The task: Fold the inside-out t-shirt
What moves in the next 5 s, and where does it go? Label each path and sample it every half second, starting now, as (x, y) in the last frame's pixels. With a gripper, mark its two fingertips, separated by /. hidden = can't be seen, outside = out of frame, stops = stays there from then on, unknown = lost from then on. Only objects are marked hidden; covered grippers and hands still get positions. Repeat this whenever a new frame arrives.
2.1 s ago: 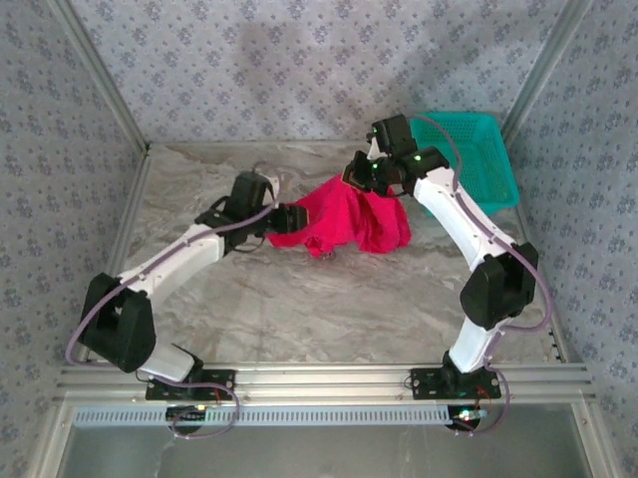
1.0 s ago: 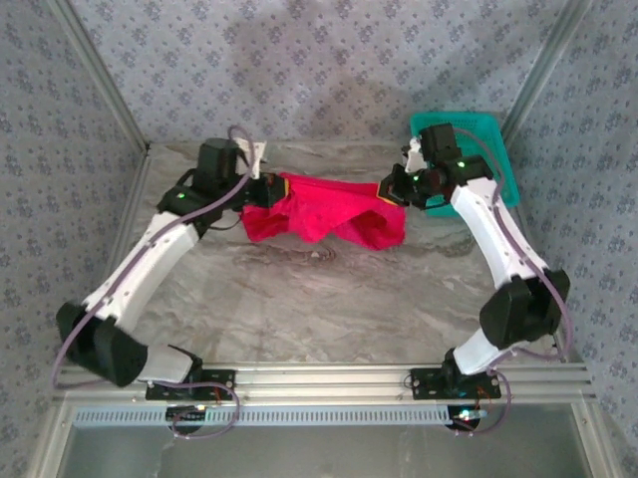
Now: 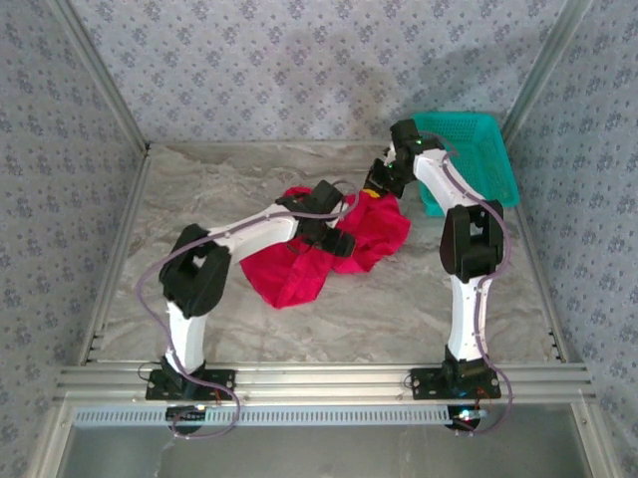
red t-shirt: (321, 242) (324, 235) (327, 227) (328, 225) (328, 225) (334, 228) (352, 236) (369, 244) (372, 245) (363, 237) (346, 221)
robot's left gripper: (322, 241)/(346, 249) (311, 201)/(311, 201) (290, 223)/(294, 222) (314, 224)/(331, 223) (318, 228)/(336, 226) (307, 211)/(317, 208) (286, 215)/(287, 215) (337, 213)/(348, 210) (353, 224)/(361, 221) (361, 225)/(366, 223) (291, 187)/(291, 187)
robot's right gripper: (366, 191)/(367, 192) (372, 186)/(373, 187) (384, 177)/(389, 180) (375, 223)/(384, 226) (355, 232)/(367, 237) (360, 225)/(360, 225) (395, 208)/(395, 209) (395, 222)/(396, 223) (396, 222)/(396, 222) (395, 222)/(395, 223) (402, 223)/(403, 223)

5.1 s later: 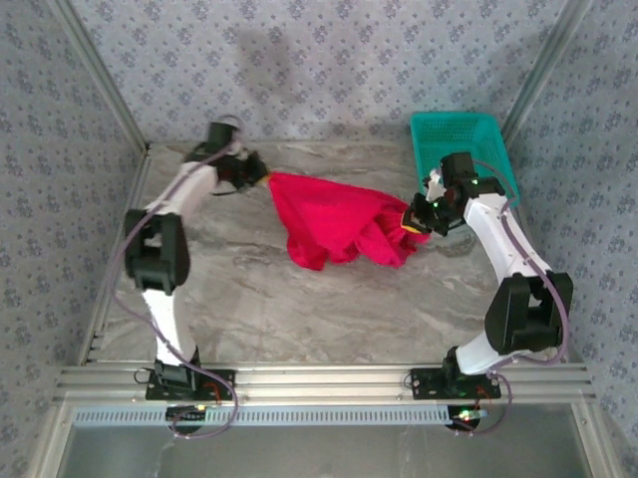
red t-shirt: (344, 219) (370, 247) (418, 260) (430, 262) (411, 252) (377, 232) (346, 229) (338, 241) (343, 248) (328, 240) (313, 236)
robot's left gripper: (270, 177)/(270, 177) (204, 193)/(204, 193) (157, 157)/(157, 157) (304, 226)/(322, 224) (351, 254)/(371, 263) (324, 239)/(324, 239) (226, 200)/(226, 200) (254, 217)/(254, 217) (258, 226)/(258, 226) (241, 223)/(241, 223) (212, 232)/(223, 224)
robot's right gripper: (403, 225)/(404, 226) (439, 244)/(440, 244) (474, 223)/(475, 224) (456, 226)/(456, 226) (450, 229)/(451, 230) (448, 228)/(448, 228) (453, 231)/(454, 231) (422, 217)/(433, 223) (373, 234)/(391, 239) (378, 229)/(378, 229) (393, 221)/(393, 221)

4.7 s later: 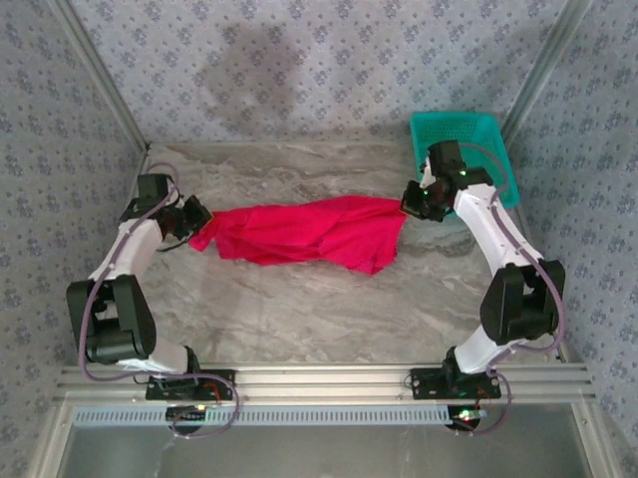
red t-shirt: (313, 232) (313, 240) (313, 240) (313, 237) (313, 241) (310, 241) (307, 241) (305, 246) stops
robot's left gripper: (210, 218)/(210, 218) (246, 225)/(266, 221) (322, 241)/(333, 245) (294, 203)/(294, 203) (296, 229)/(296, 229) (297, 225)/(297, 225) (280, 202)/(283, 201) (275, 233)/(275, 233) (312, 234)/(332, 234) (322, 236)/(339, 242) (323, 237)/(323, 237)
robot's right gripper: (403, 211)/(404, 211) (388, 224)/(388, 224) (388, 222)/(388, 223) (405, 225)/(406, 226) (378, 224)/(395, 227) (314, 245)/(324, 249) (344, 225)/(345, 225) (358, 276)/(359, 277) (364, 273)/(365, 273) (367, 269)/(367, 269) (369, 267)/(370, 267)

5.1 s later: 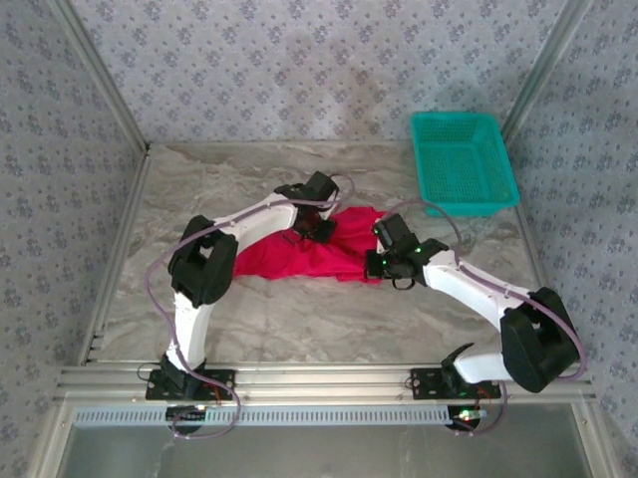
red t-shirt: (303, 249) (298, 237) (296, 243) stops
robot's left gripper: (322, 236)/(322, 236) (295, 190)/(295, 190) (301, 215)/(301, 215) (297, 211)/(298, 211) (306, 215)/(307, 215) (312, 223)/(313, 223) (311, 224)/(312, 223) (303, 224)/(307, 223) (305, 223)/(308, 222) (305, 224)/(307, 224) (296, 224)/(299, 223)
robot's right gripper: (369, 267)/(370, 267) (375, 289)/(376, 289) (327, 238)/(348, 238) (351, 217)/(352, 217) (376, 215)/(377, 215) (356, 220)/(362, 221) (330, 241)/(343, 244) (338, 216)/(338, 216) (334, 234)/(341, 235) (326, 235)/(337, 237) (335, 223)/(335, 224)

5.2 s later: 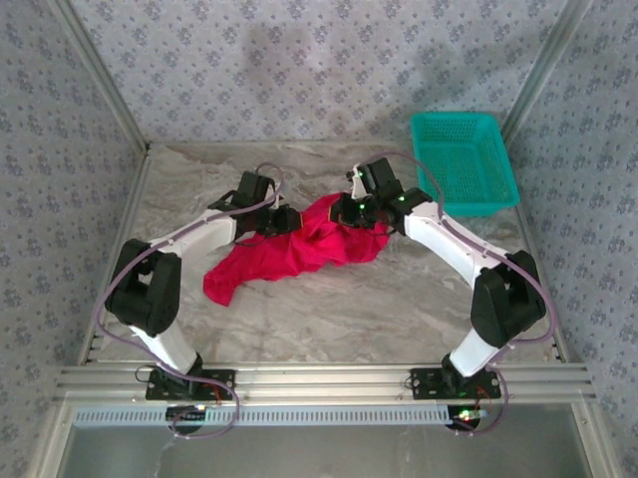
robot's left gripper: (296, 225)/(300, 224) (294, 228)/(311, 235) (314, 226)/(326, 234) (323, 218)/(323, 218) (331, 195)/(331, 195) (323, 189)/(323, 189) (323, 190)/(323, 190) (322, 190)/(322, 190) (314, 194)/(314, 194) (323, 209)/(323, 209) (293, 221)/(305, 214)
robot's right gripper: (331, 216)/(332, 217) (331, 218)/(332, 219) (330, 218)/(331, 219) (332, 217)/(333, 217) (348, 207)/(360, 213) (338, 219)/(349, 222) (318, 212)/(328, 215) (324, 206)/(325, 206) (332, 204)/(332, 204) (369, 170)/(370, 171) (339, 209)/(355, 215)

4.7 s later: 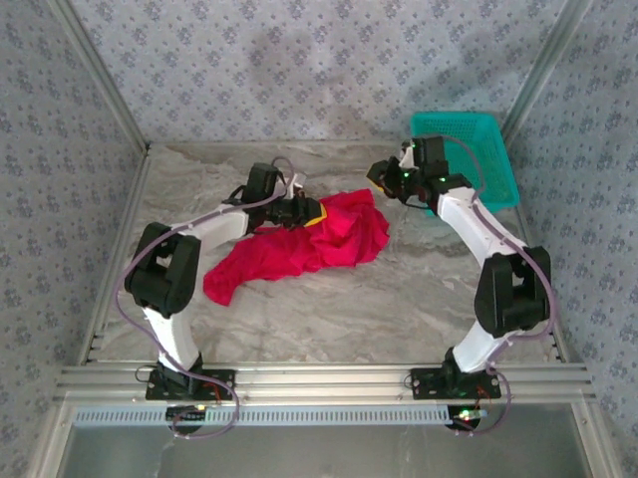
red t-shirt: (302, 243) (302, 243) (302, 243) (302, 243) (301, 221) (301, 200) (300, 179) (299, 207) (301, 238) (301, 238) (297, 223)
robot's left gripper: (324, 216)/(325, 214) (260, 222)/(273, 217) (210, 257)/(226, 249) (219, 272)/(231, 265) (227, 253)/(227, 253) (172, 171)/(172, 171) (156, 135)/(156, 135) (187, 132)/(190, 130) (190, 189)/(204, 177) (215, 264)/(227, 252) (205, 219)/(213, 212)
robot's right gripper: (367, 175)/(372, 180) (341, 226)/(358, 231) (349, 222)/(350, 222) (357, 199)/(358, 199) (375, 197)/(375, 197) (421, 126)/(422, 126) (452, 105)/(453, 105) (421, 83)/(422, 83) (380, 153)/(395, 163) (357, 253)/(376, 258) (356, 204)/(371, 211)

